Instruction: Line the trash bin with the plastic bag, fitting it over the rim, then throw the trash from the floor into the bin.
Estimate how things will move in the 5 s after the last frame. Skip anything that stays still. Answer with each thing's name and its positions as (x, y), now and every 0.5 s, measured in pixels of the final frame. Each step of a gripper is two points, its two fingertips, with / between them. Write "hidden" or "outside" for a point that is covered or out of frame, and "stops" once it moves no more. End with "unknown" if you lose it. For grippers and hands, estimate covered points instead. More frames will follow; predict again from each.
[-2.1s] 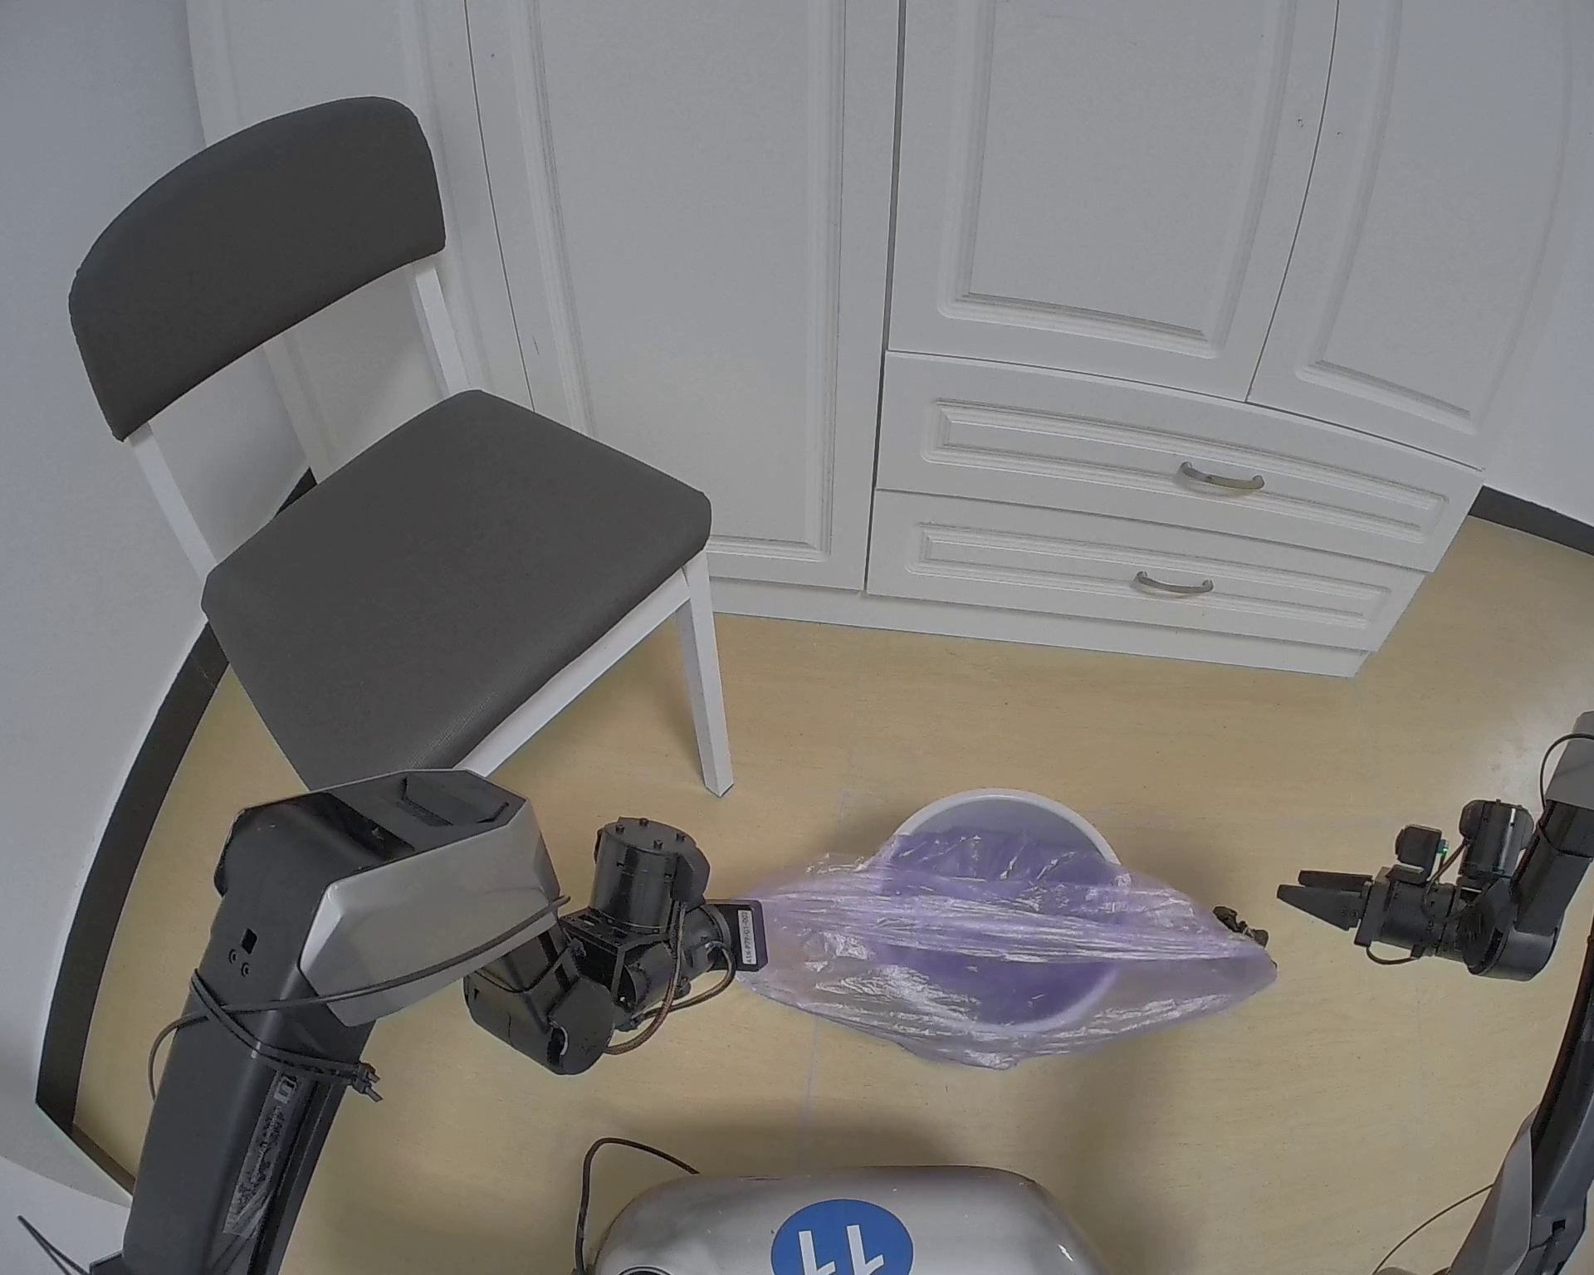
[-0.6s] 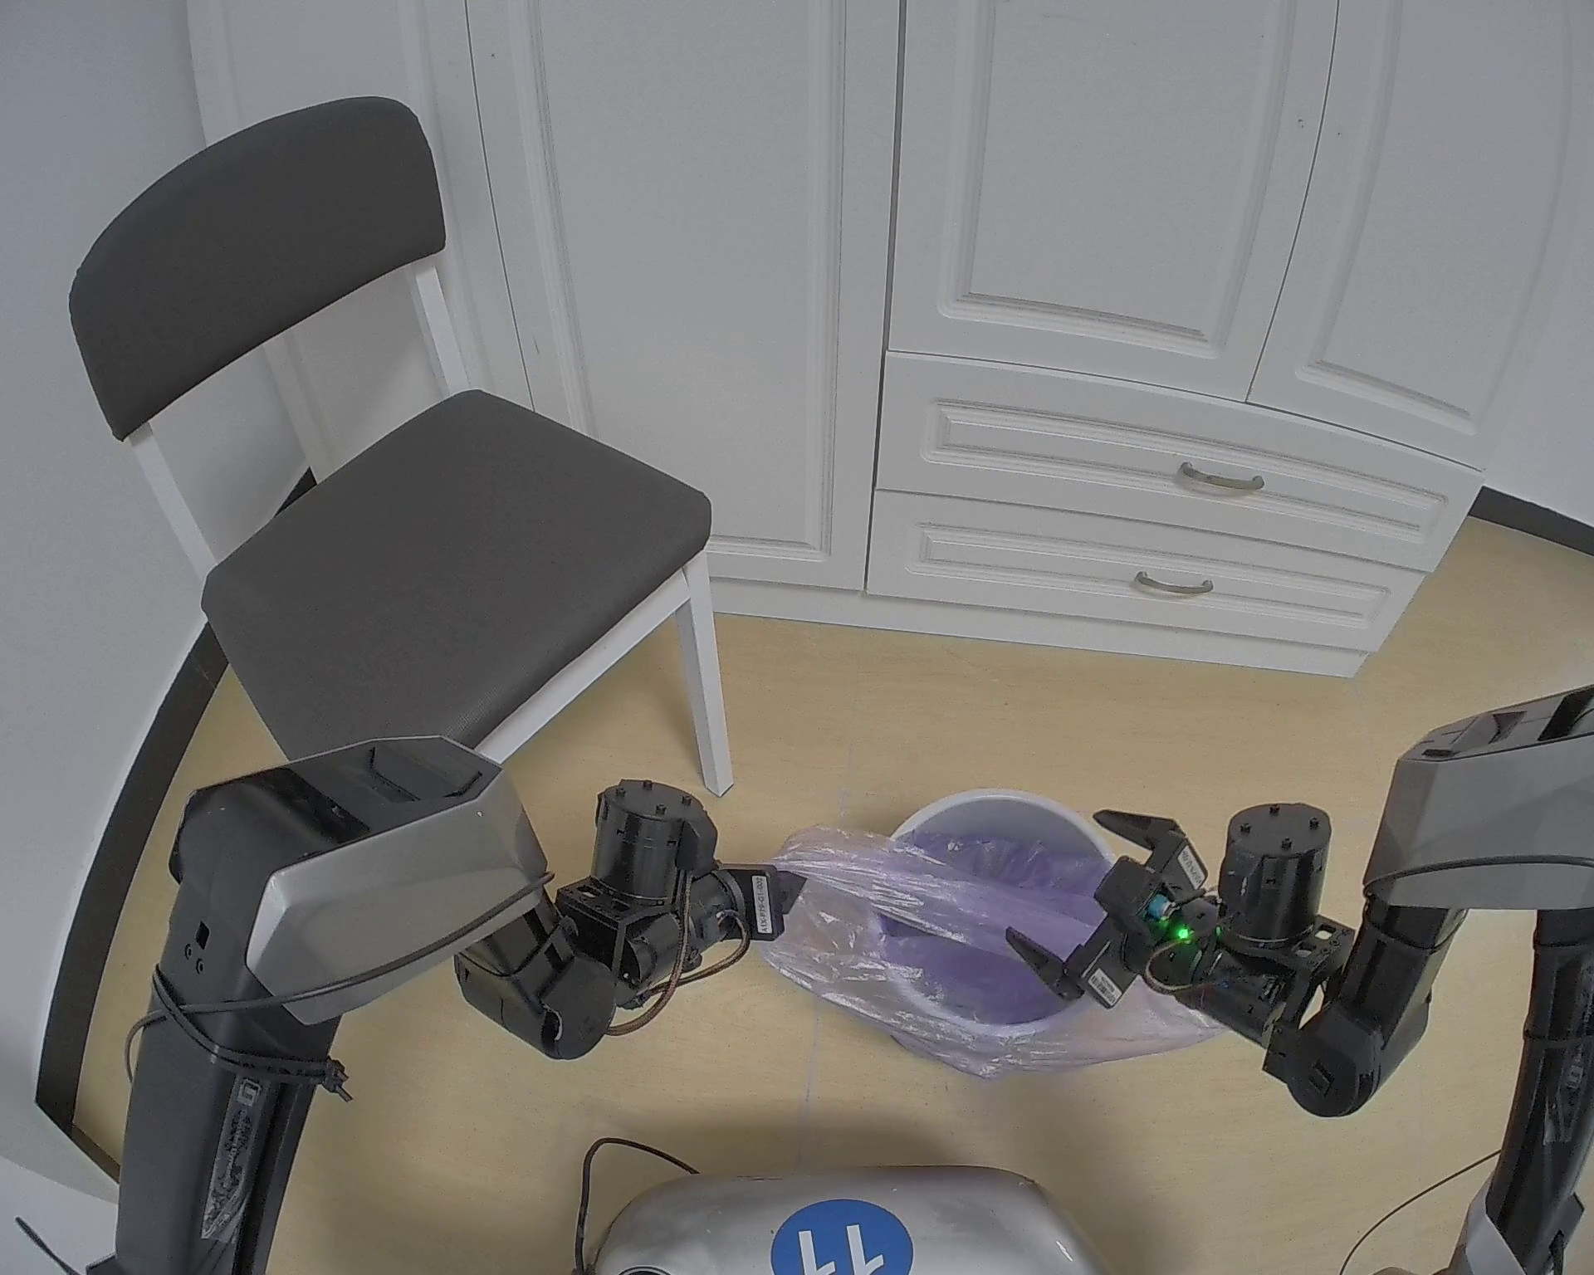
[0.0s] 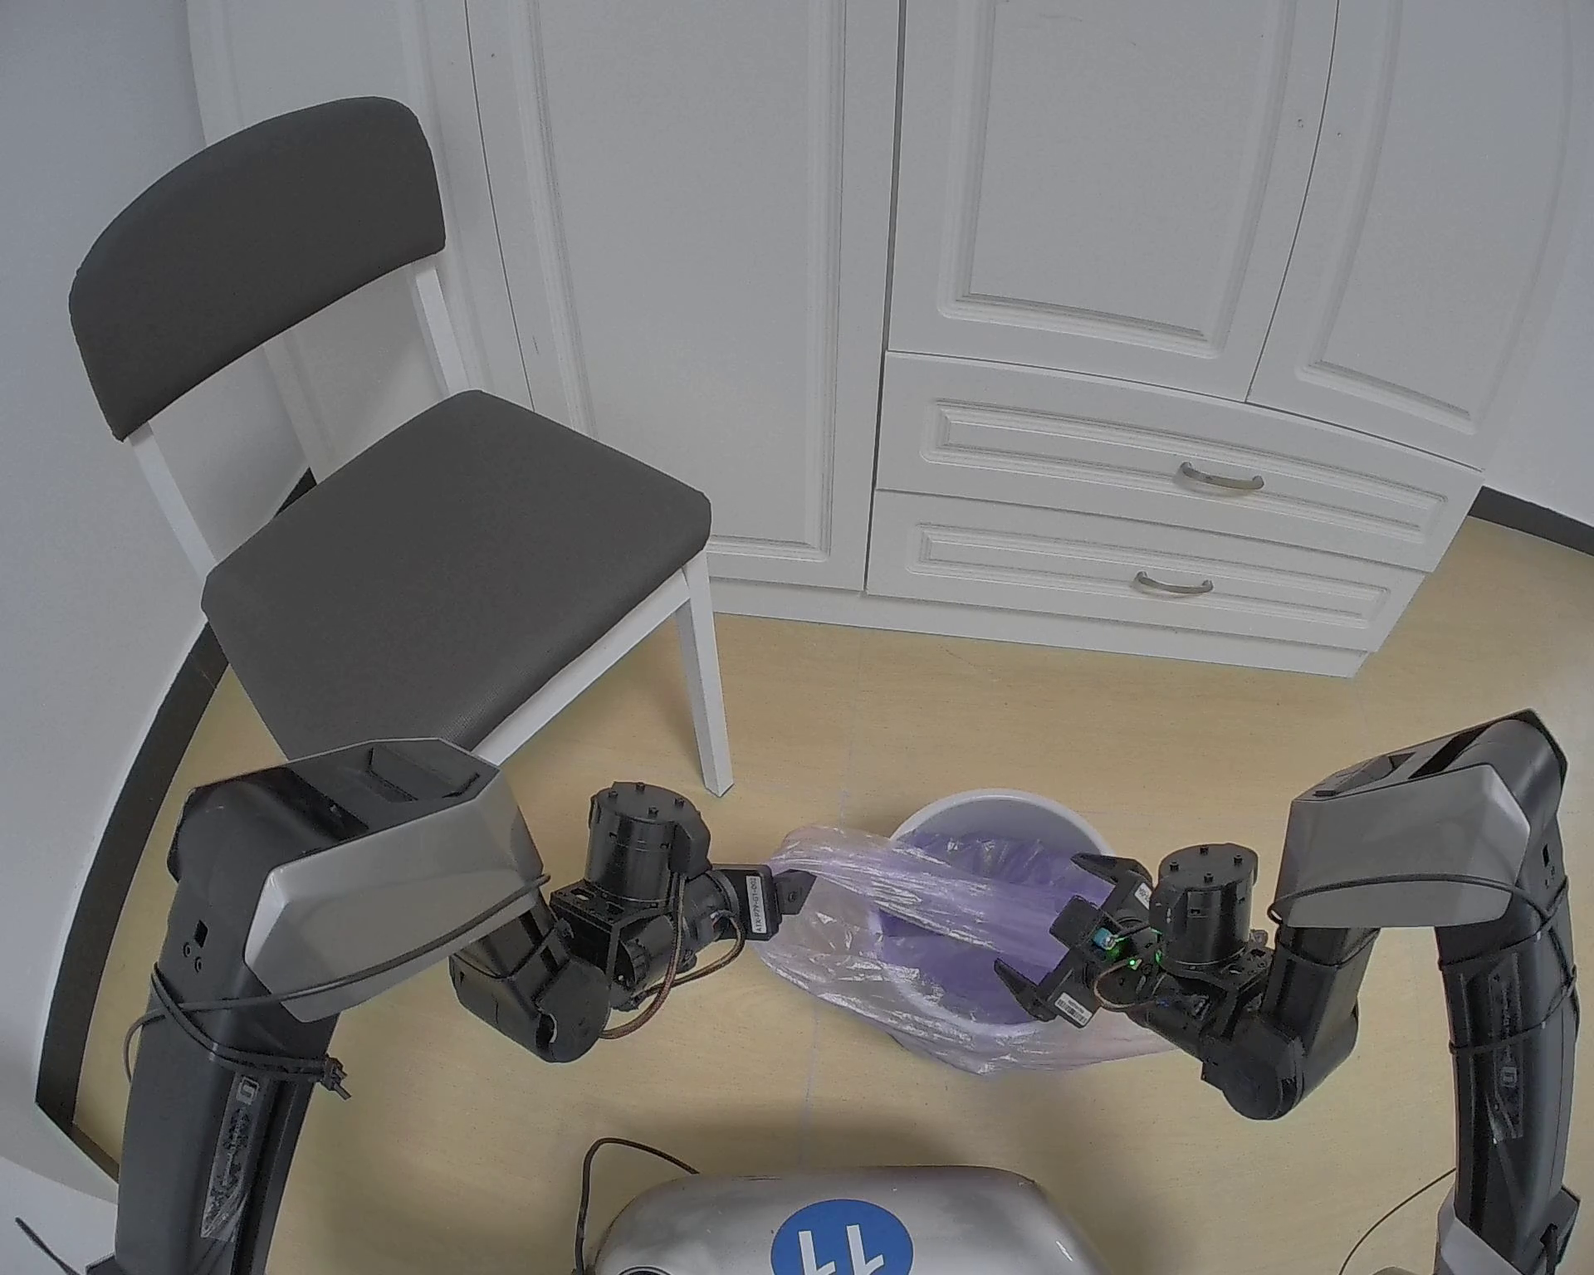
translucent purple plastic bag: (981, 949) (981, 944) (983, 923) (985, 902) (986, 882) (990, 882) (991, 882) (991, 882) (991, 882) (991, 887) (988, 899)
robot's left gripper: (699, 863)/(806, 864) (708, 860)/(816, 864) (706, 851)/(814, 854) (711, 824)/(821, 826) (729, 822)/(839, 826) (730, 838)/(844, 853) (751, 841)/(871, 860) (808, 723)/(932, 723) (790, 789)/(906, 791) (773, 801)/(883, 801) (759, 793)/(863, 788)
robot's right gripper: (1004, 961)/(1077, 863) (1052, 890)/(1056, 885) (1041, 795)/(1046, 791) (1017, 687)/(1022, 685) (993, 715)/(1064, 691) (1027, 751)/(1129, 703) (1065, 795)/(1171, 778) (1071, 779)/(1175, 783) (1072, 811)/(1174, 814) (1099, 801)/(1195, 809) (1107, 769)/(1196, 790)

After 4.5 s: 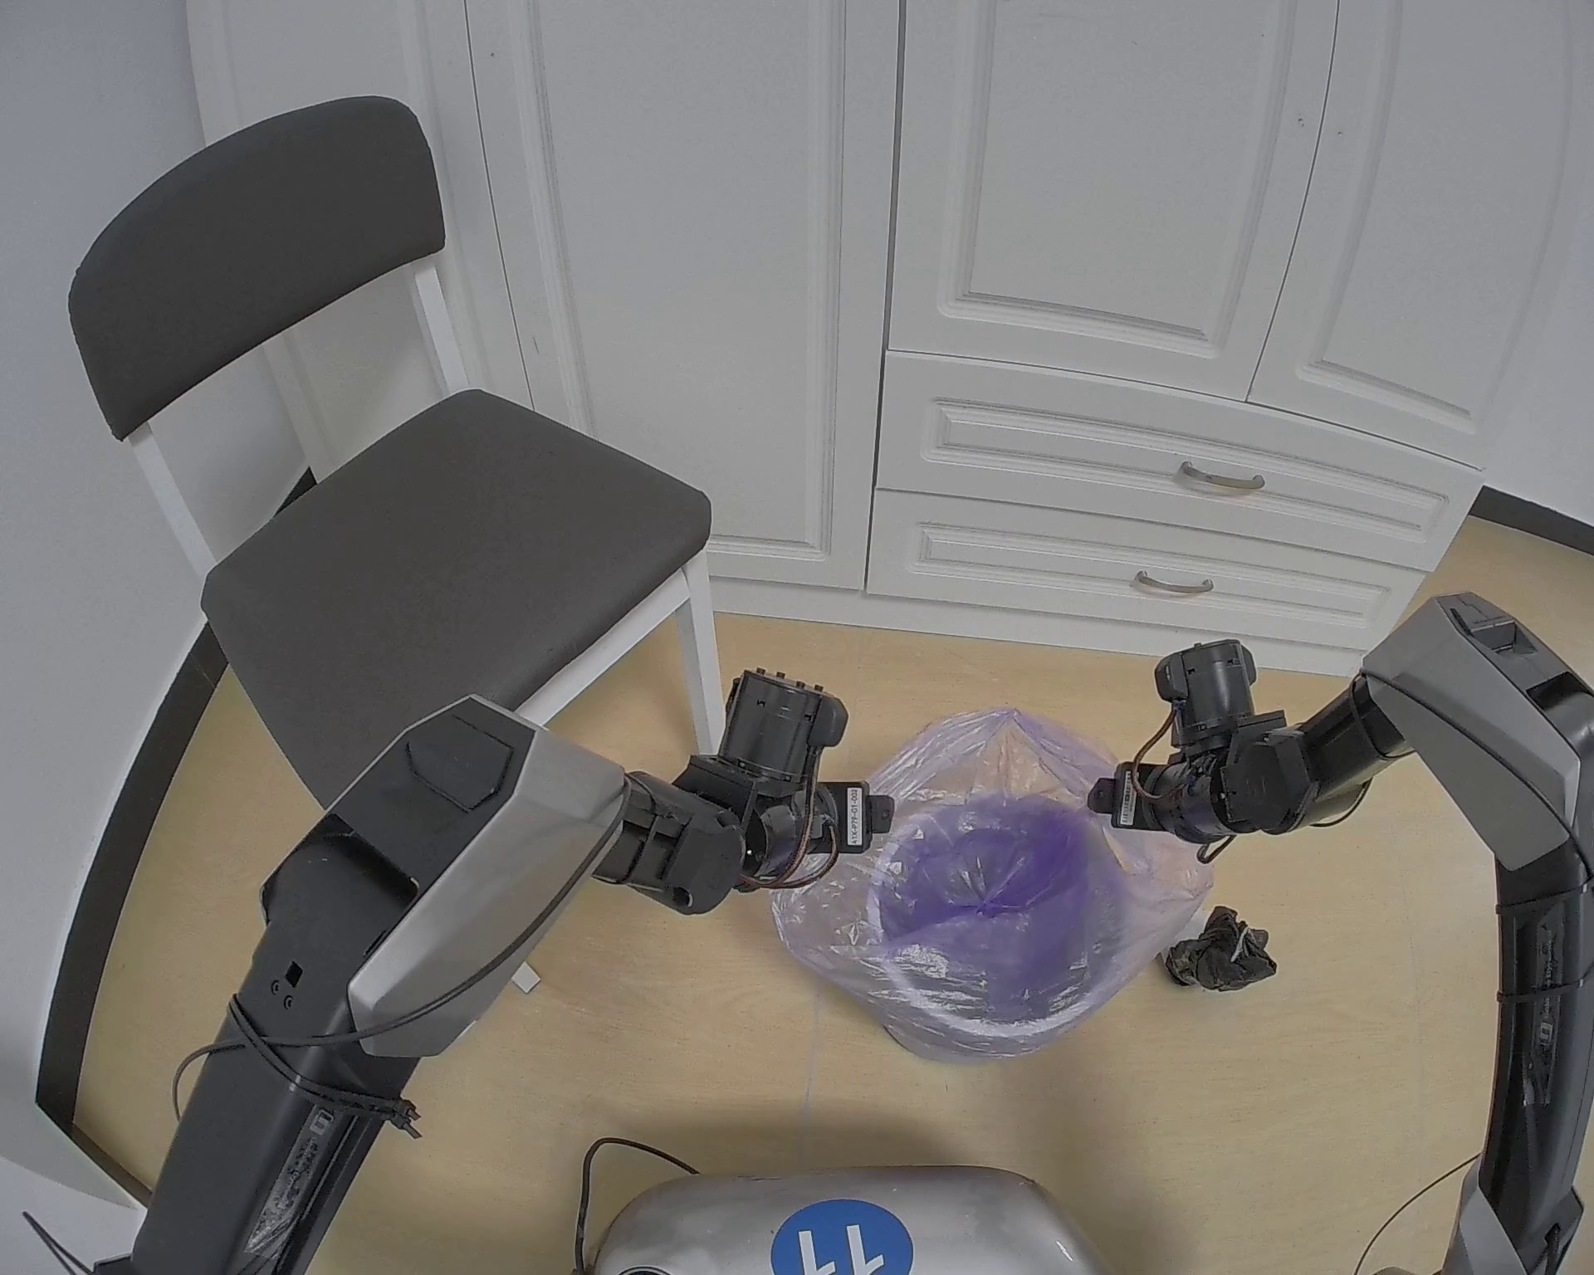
translucent purple plastic bag: (991, 887) (988, 899) (985, 911) (981, 924) (984, 921) (984, 924) (984, 926) (984, 929) (981, 939) (976, 939) (976, 917)
robot's left gripper: (773, 801)/(883, 801) (759, 793)/(863, 788) (754, 805)/(855, 800) (736, 840)/(836, 840) (738, 826)/(839, 827) (739, 825)/(845, 834) (732, 807)/(840, 822) (725, 834)/(830, 856) (720, 863)/(822, 889) (717, 858)/(819, 883) (702, 826)/(805, 848)
robot's right gripper: (1099, 801)/(1195, 809) (1107, 769)/(1196, 790) (1110, 782)/(1194, 806) (1106, 808)/(1190, 830) (1118, 782)/(1204, 805) (1101, 814)/(1205, 809) (1106, 886)/(1207, 866) (1145, 901)/(1243, 873) (1151, 930)/(1249, 898) (1142, 953)/(1238, 919) (1127, 863)/(1221, 848)

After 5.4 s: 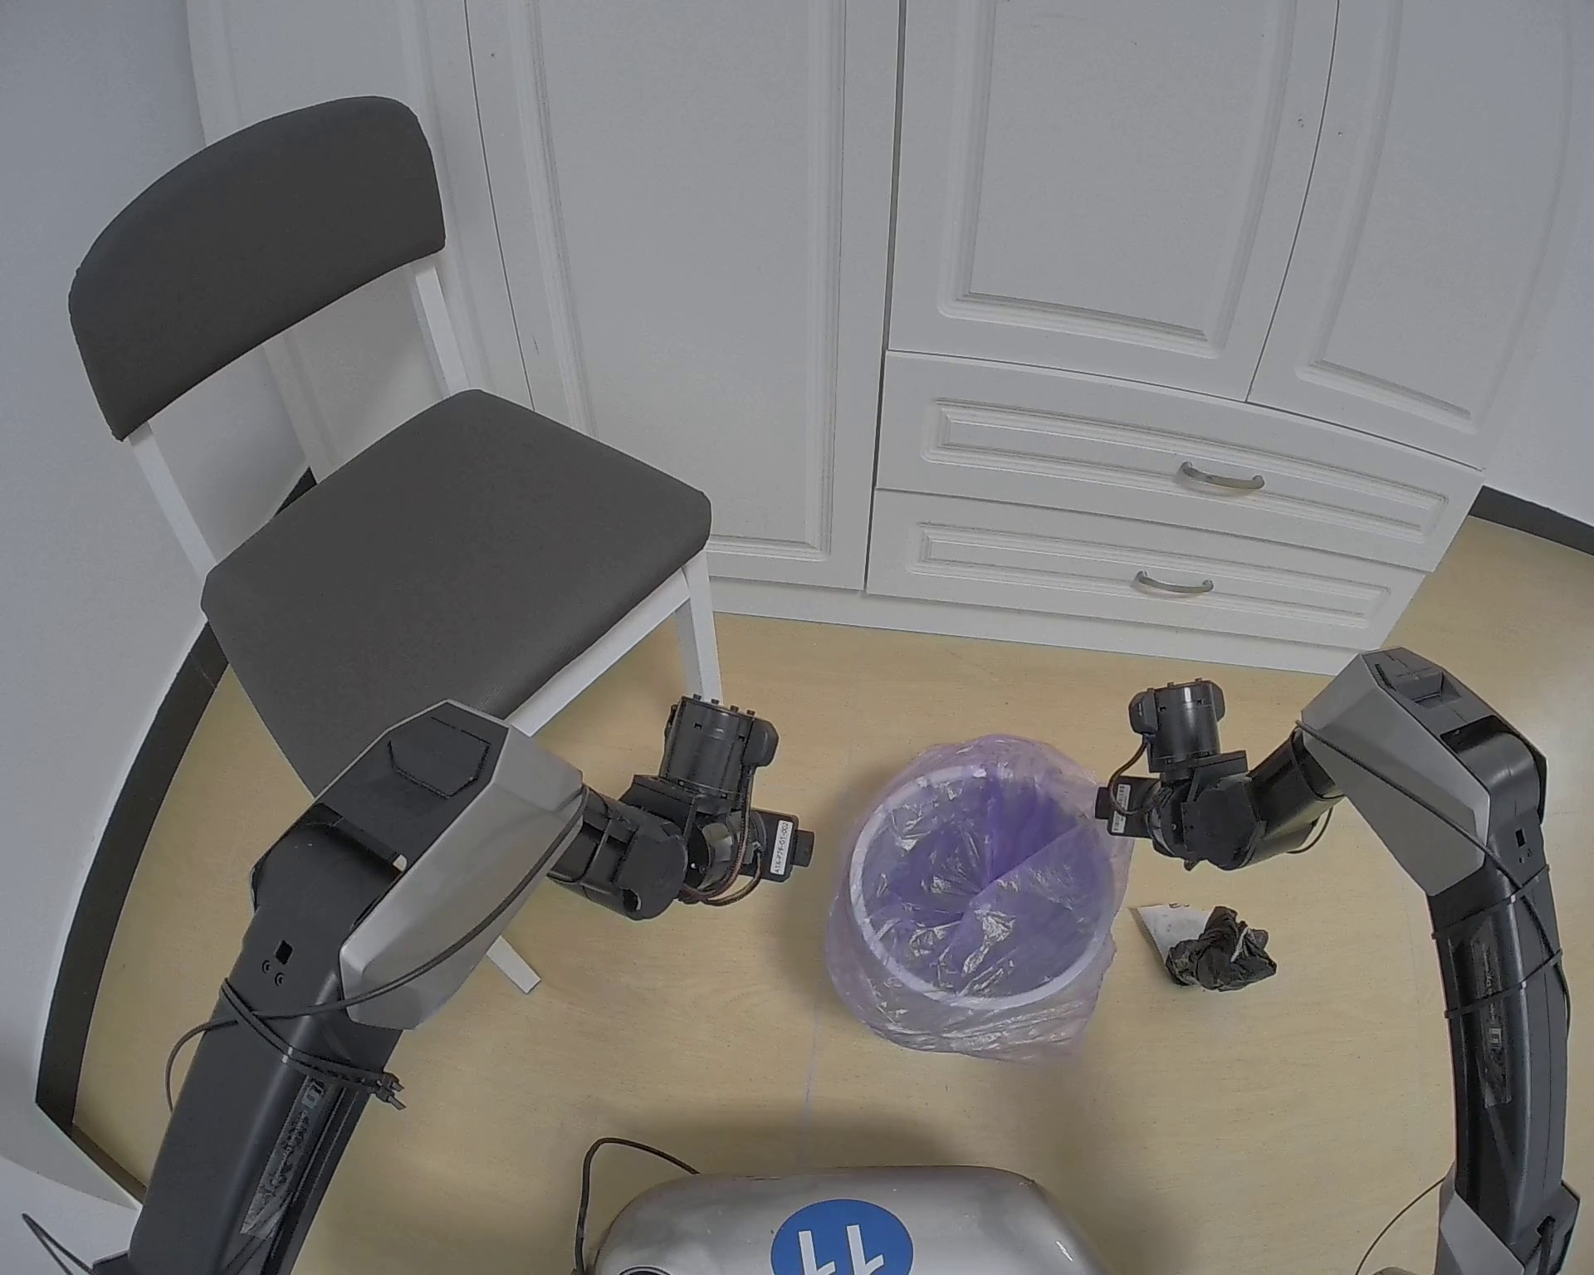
robot's left gripper: (700, 814)/(803, 834) (701, 804)/(805, 822) (702, 807)/(806, 826) (702, 808)/(807, 827) (702, 809)/(806, 829) (713, 790)/(819, 807) (678, 758)/(795, 767) (667, 745)/(787, 753) (665, 749)/(786, 756) stops
robot's right gripper: (1112, 800)/(1204, 807) (1099, 747)/(1187, 772) (1158, 834)/(1250, 830) (1123, 891)/(1217, 875) (1145, 835)/(1243, 824) (1026, 812)/(1133, 791) (970, 834)/(1070, 792) (988, 899)/(1080, 842) (1030, 947)/(1107, 860) (1046, 987)/(1113, 892) (1027, 977)/(1098, 889)

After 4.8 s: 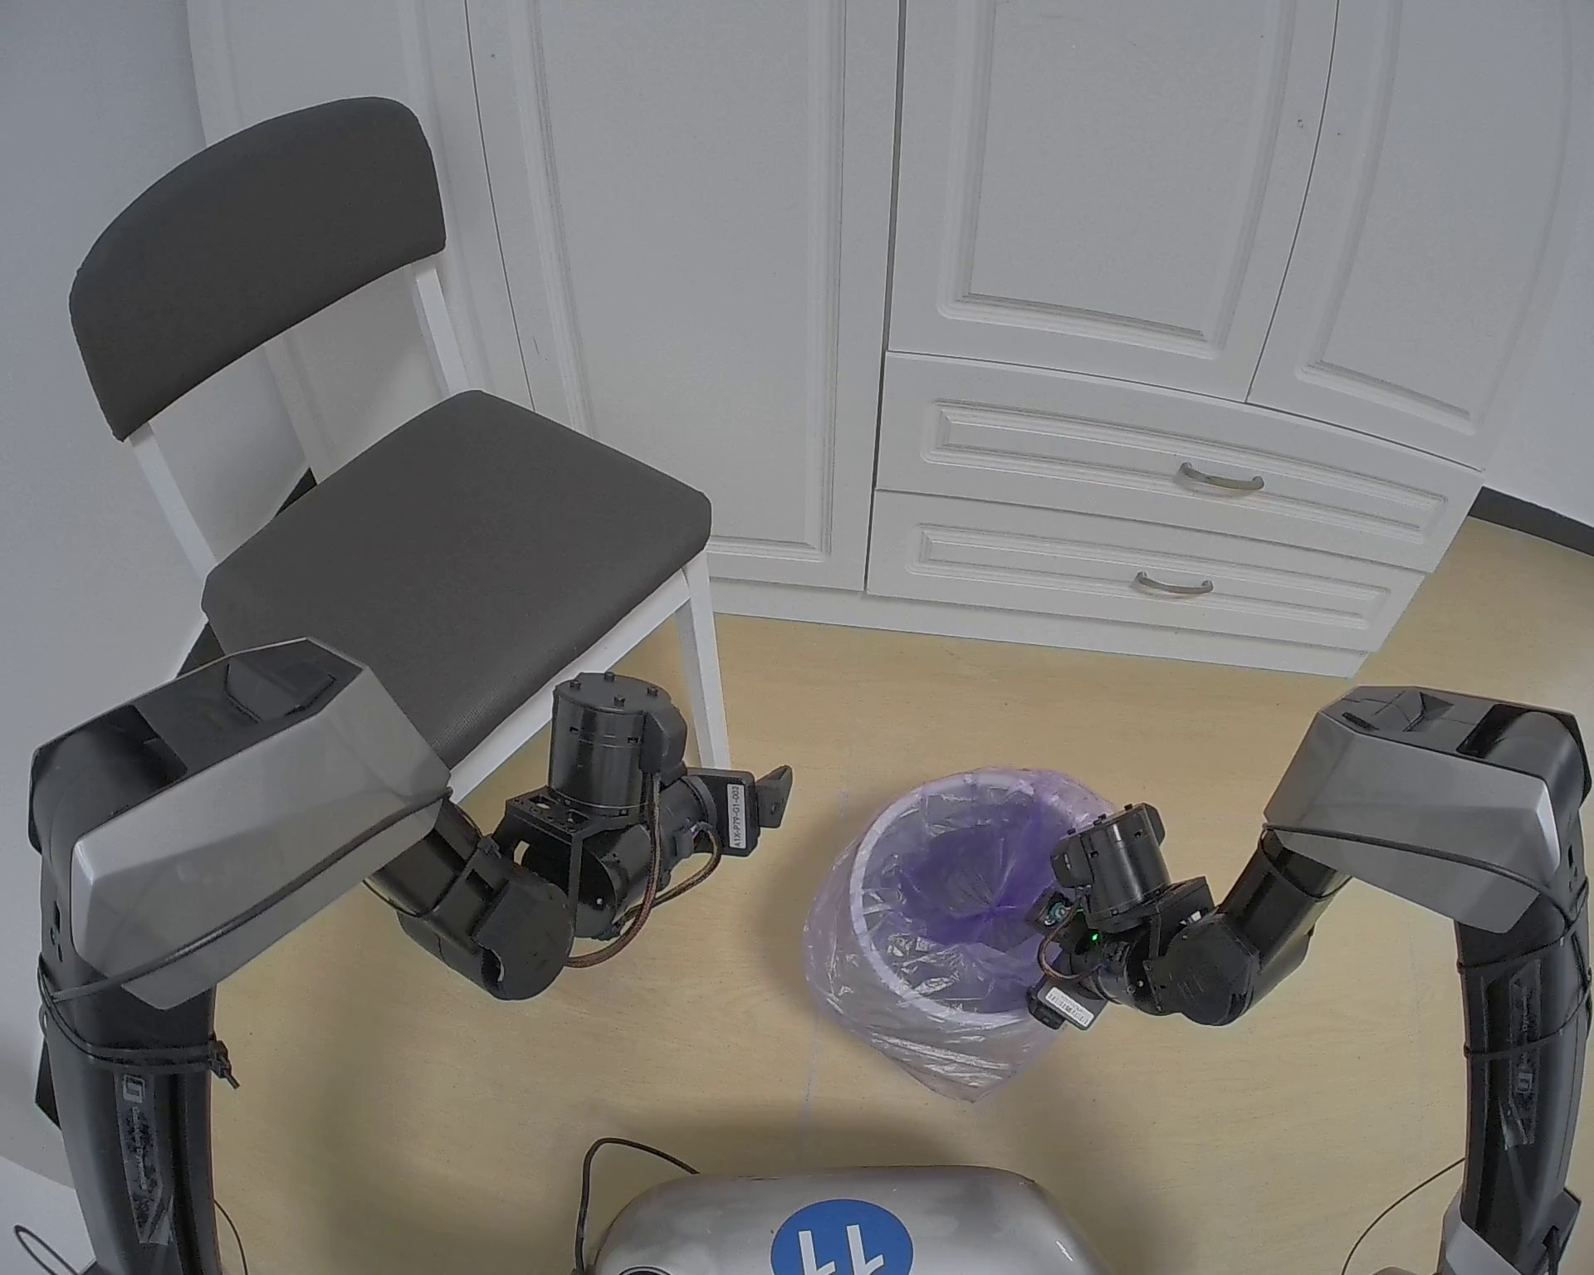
translucent purple plastic bag: (966, 924) (964, 921) (966, 921) (961, 909) (963, 866) (959, 852) (961, 852) (959, 852) (959, 854) (970, 838) (980, 822)
white round trash bin: (979, 909) (976, 901) (976, 901) (971, 889) (960, 849) (956, 837) (956, 837) (956, 837) (956, 837) (971, 829) (985, 821)
robot's left gripper: (658, 761)/(780, 770) (658, 757)/(781, 765) (655, 758)/(778, 767) (653, 763)/(776, 771) (648, 762)/(770, 770) (654, 764)/(776, 773) (645, 799)/(770, 811) stops
robot's right gripper: (1038, 991)/(1104, 898) (1021, 953)/(1098, 870) (1053, 1010)/(1114, 909) (1015, 991)/(1080, 897) (1006, 951)/(1077, 868) (1008, 941)/(1085, 863) (1037, 983)/(1130, 920) (975, 973)/(1064, 938) (970, 946)/(1052, 912) (1039, 913)/(1043, 911) (1099, 851)/(1103, 849)

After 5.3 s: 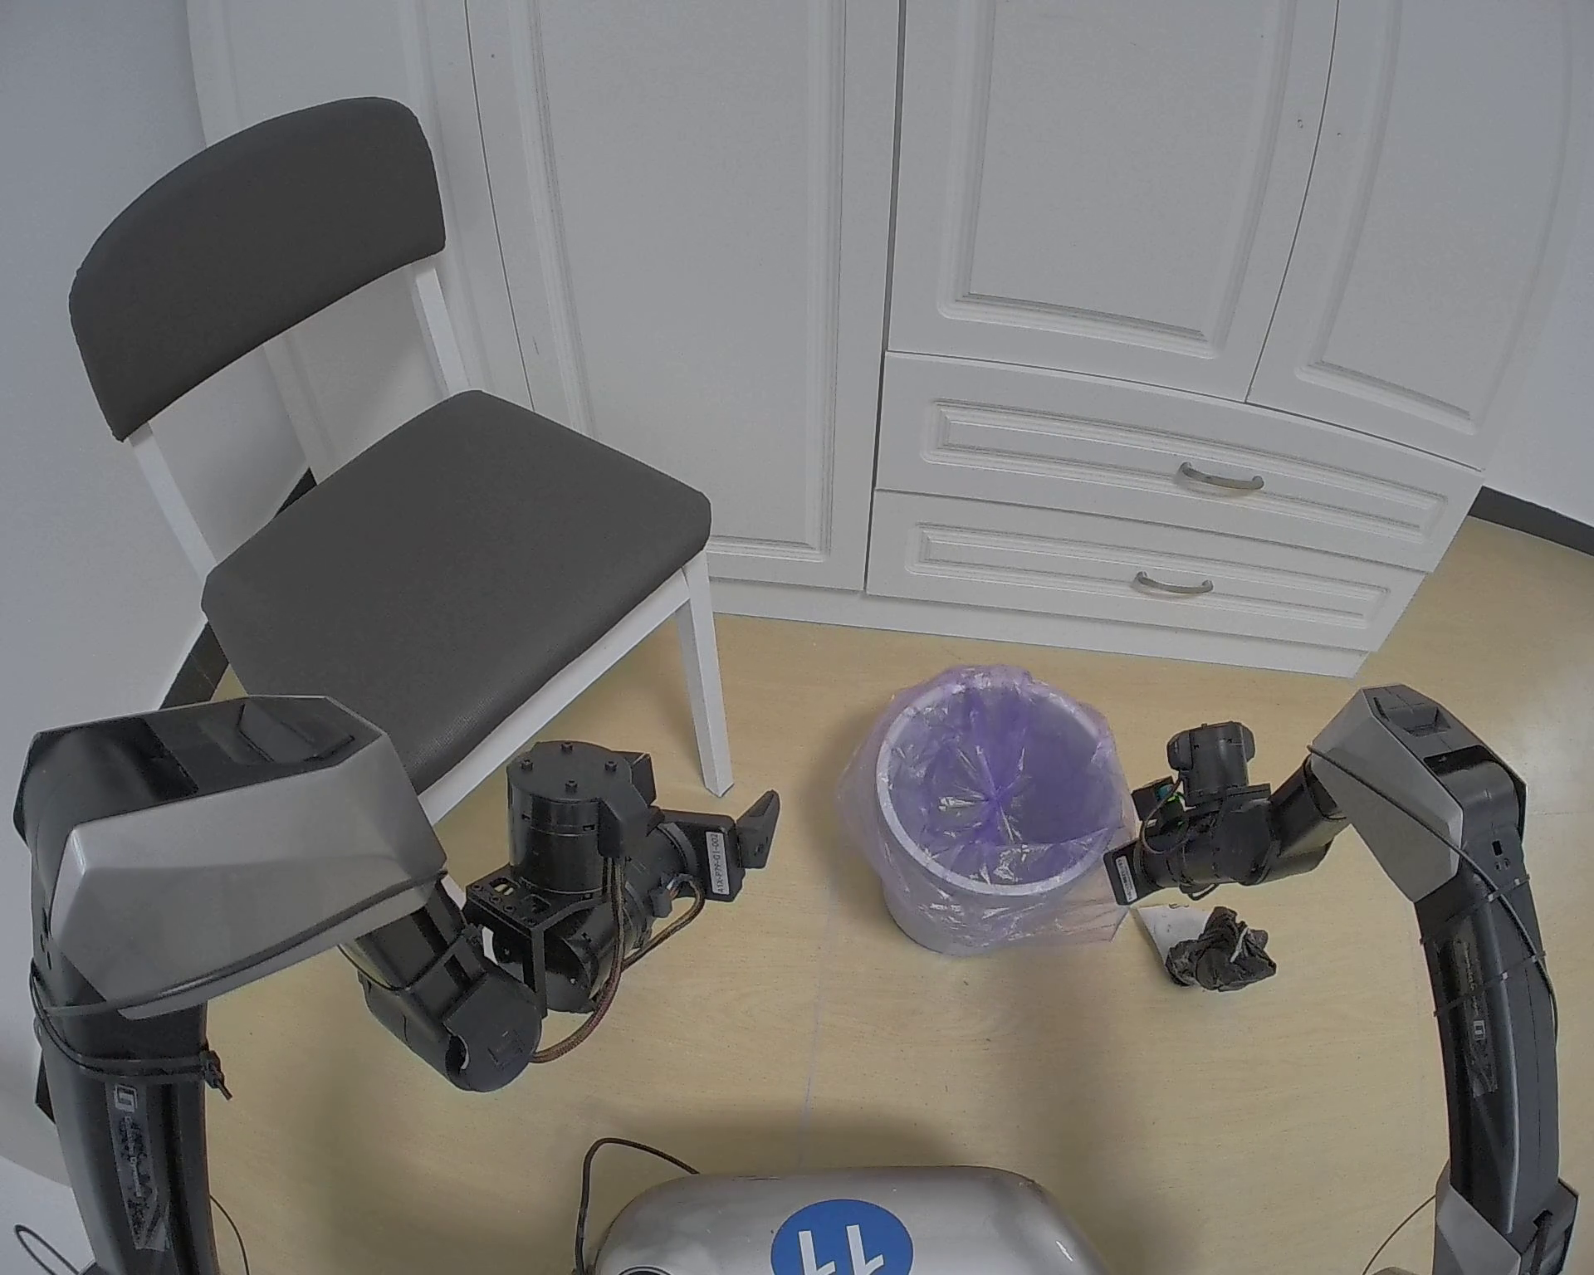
translucent purple plastic bag: (986, 812) (984, 811) (980, 810) (979, 811) (980, 810) (981, 809) (959, 820) (924, 839) (913, 847) (918, 855) (927, 847)
white round trash bin: (994, 817) (994, 817) (994, 817) (994, 817) (994, 817) (994, 817) (972, 824) (935, 837) (915, 847) (916, 849) (936, 841)
robot's left gripper: (641, 786)/(767, 796) (644, 789)/(770, 799) (651, 794)/(776, 805) (656, 798)/(780, 810) (655, 794)/(781, 806) (646, 771)/(774, 780) (640, 762)/(768, 770) (638, 767)/(766, 776) (643, 784)/(766, 794) (647, 766)/(757, 770) (669, 763)/(773, 766)
robot's right gripper: (1114, 864)/(1118, 862) (1115, 863)/(1118, 861) (1109, 879)/(1113, 877) (1099, 891)/(1119, 881) (1132, 853)/(1204, 820) (1137, 741)/(1216, 714) (1077, 712)/(1157, 706) (1060, 769)/(1137, 756) (1046, 805)/(1120, 784) (1047, 828)/(1121, 796) (1068, 792)/(1144, 766)

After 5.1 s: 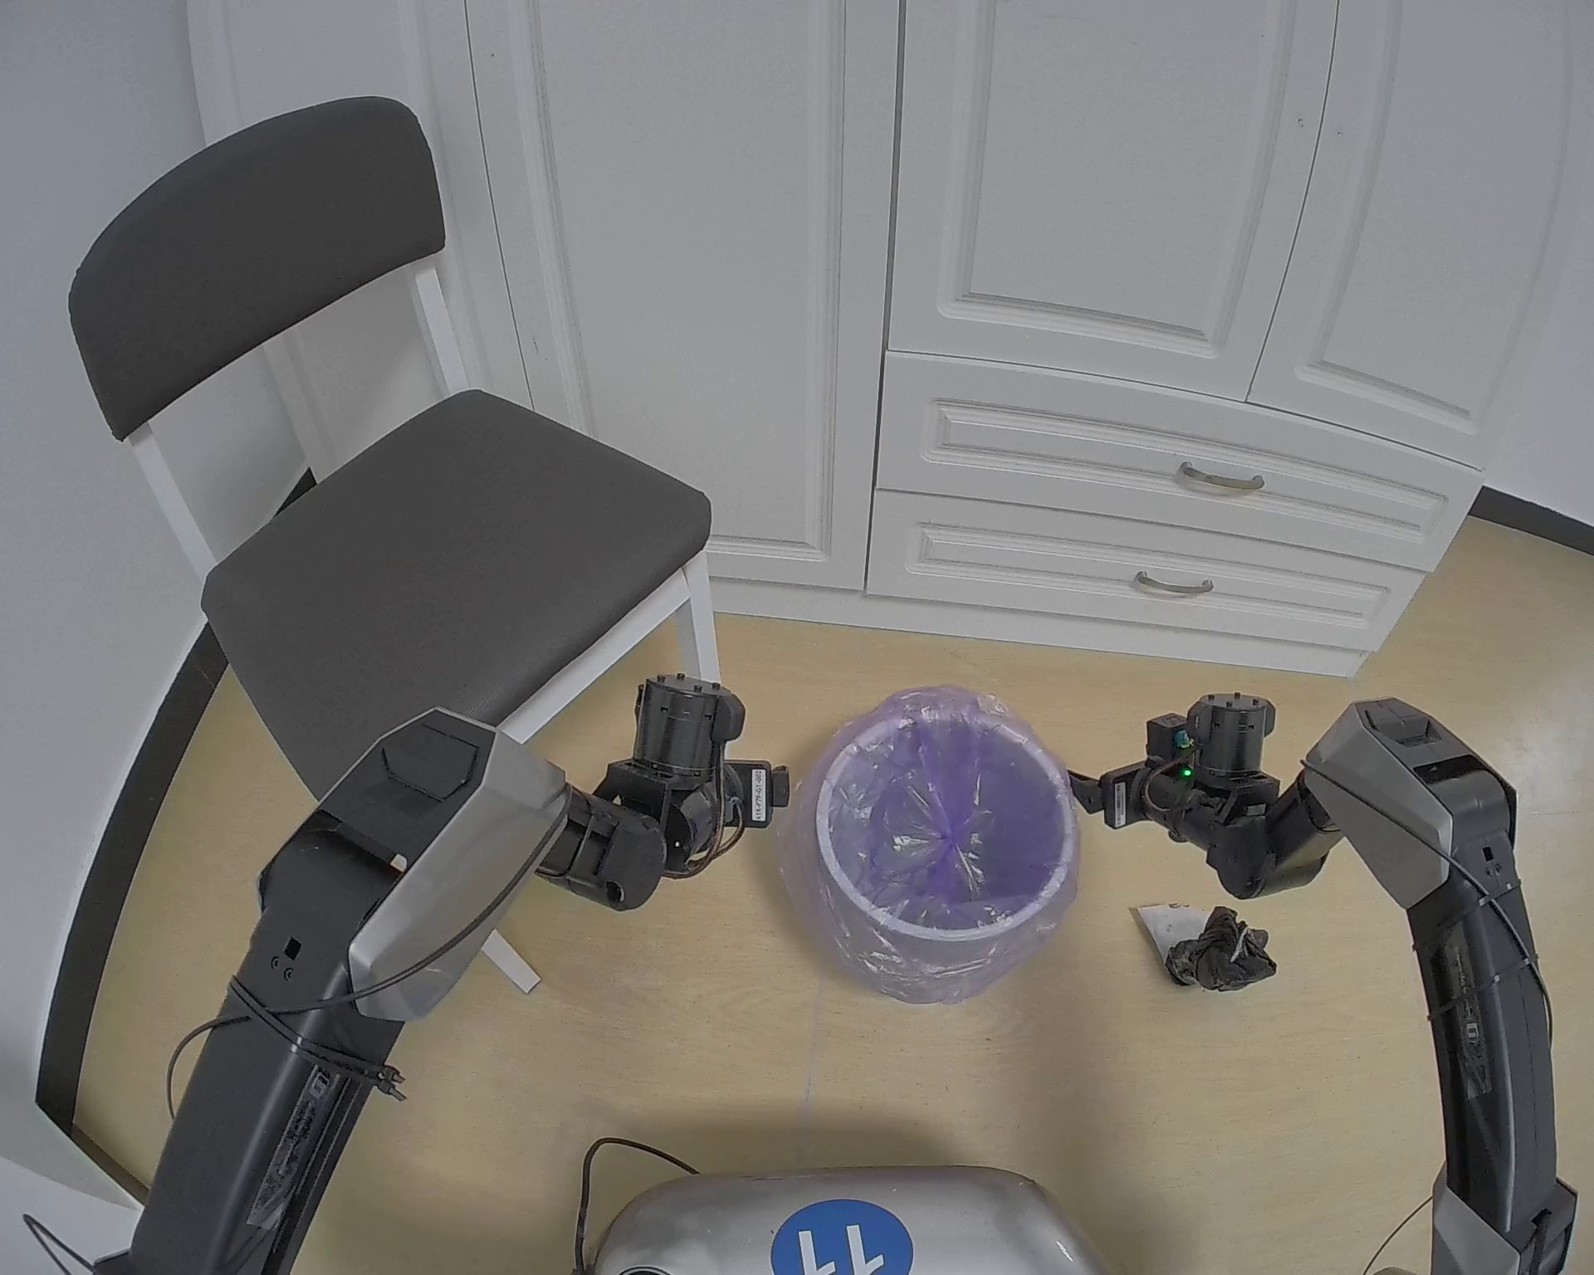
translucent purple plastic bag: (929, 844) (927, 860) (966, 908) (959, 887) (970, 899) (982, 911) (981, 915) (971, 913) stops
white round trash bin: (941, 839) (938, 864) (970, 927) (959, 901) (973, 908) (986, 916) (987, 918) (981, 917) stops
robot's left gripper: (674, 766)/(777, 770) (701, 797)/(801, 805) (704, 824)/(805, 835) (707, 799)/(809, 808) (700, 805)/(804, 810) (692, 811)/(798, 815) (682, 812)/(790, 816) (688, 820)/(802, 824) (673, 825)/(801, 838) (663, 792)/(801, 807) (666, 786)/(811, 816)
robot's right gripper: (1070, 777)/(1148, 752) (1038, 768)/(1117, 751) (1044, 818)/(1122, 790) (1054, 805)/(1132, 778) (1099, 842)/(1173, 805) (1108, 884)/(1181, 844) (1069, 869)/(1143, 831) (1090, 868)/(1168, 842) (1178, 849)/(1266, 831) (1252, 777)/(1339, 783) (1264, 800)/(1338, 821)

